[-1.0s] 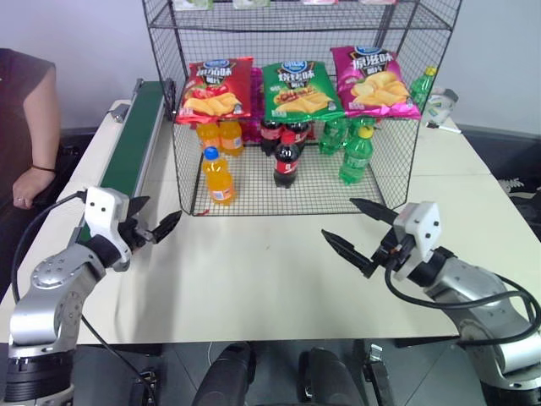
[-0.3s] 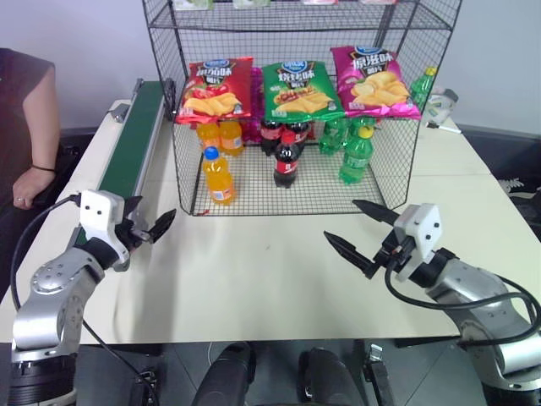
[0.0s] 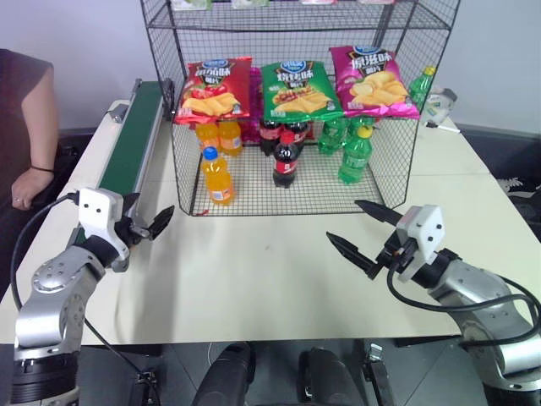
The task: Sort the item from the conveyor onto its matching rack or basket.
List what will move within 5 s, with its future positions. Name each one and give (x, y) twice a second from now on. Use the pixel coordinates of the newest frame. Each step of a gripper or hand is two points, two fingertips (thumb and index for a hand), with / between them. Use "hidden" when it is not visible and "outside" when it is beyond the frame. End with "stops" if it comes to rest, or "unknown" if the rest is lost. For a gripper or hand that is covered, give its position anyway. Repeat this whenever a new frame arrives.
orange soda bottle with blue cap: (218, 177) (218, 177) (218, 177) (172, 141) (90, 69) (136, 74) (130, 86) (124, 101) (117, 117) (107, 137) (96, 161)
left gripper: (140, 193)/(174, 206) (136, 193)/(172, 204) (131, 195)/(167, 204) (120, 189)/(160, 195) (84, 188)/(125, 189) (51, 196)/(96, 195) (42, 191)/(87, 189) (41, 184)/(86, 182) (44, 186)/(90, 184) (51, 186)/(98, 184) (53, 186)/(99, 183)
right gripper: (326, 232)/(354, 200) (328, 232)/(357, 201) (327, 222)/(357, 195) (326, 214)/(358, 185) (324, 211)/(353, 183) (314, 213)/(343, 184) (314, 207)/(343, 178) (310, 197)/(339, 167) (311, 200)/(340, 172) (300, 217)/(325, 187) (297, 223)/(320, 193)
human hand: (14, 201)/(18, 209) (4, 153)/(16, 162) (207, 153)/(221, 151) (142, 111)/(161, 106) (64, 41)/(83, 41) (115, 49)/(130, 49) (33, 153)/(49, 161) (20, 199)/(28, 211) (19, 203)/(25, 213) stops

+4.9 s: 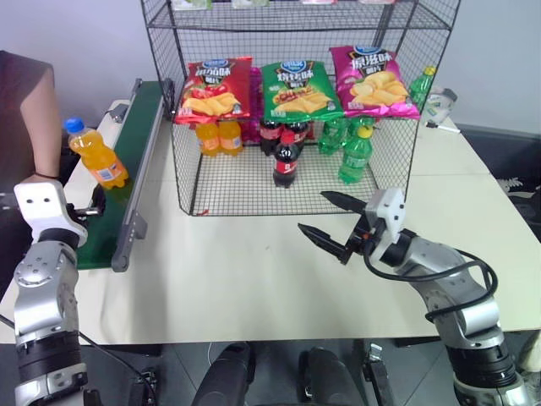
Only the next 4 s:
orange soda bottle with blue cap: (98, 156) (90, 177) (133, 178) (177, 180) (216, 179) (219, 178) stops
left gripper: (52, 186)/(99, 184) (60, 184)/(101, 182) (107, 179)/(146, 177) (155, 173)/(192, 173) (197, 167)/(231, 166) (199, 164)/(232, 162) (202, 161)/(233, 159) (195, 163)/(230, 164) (187, 174)/(217, 188)
right gripper: (298, 223)/(320, 193) (297, 222)/(320, 191) (299, 222)/(323, 191) (302, 222)/(326, 191) (304, 222)/(328, 191) (307, 222)/(331, 191) (309, 221)/(334, 190) (310, 220)/(335, 189) (314, 218)/(338, 186)

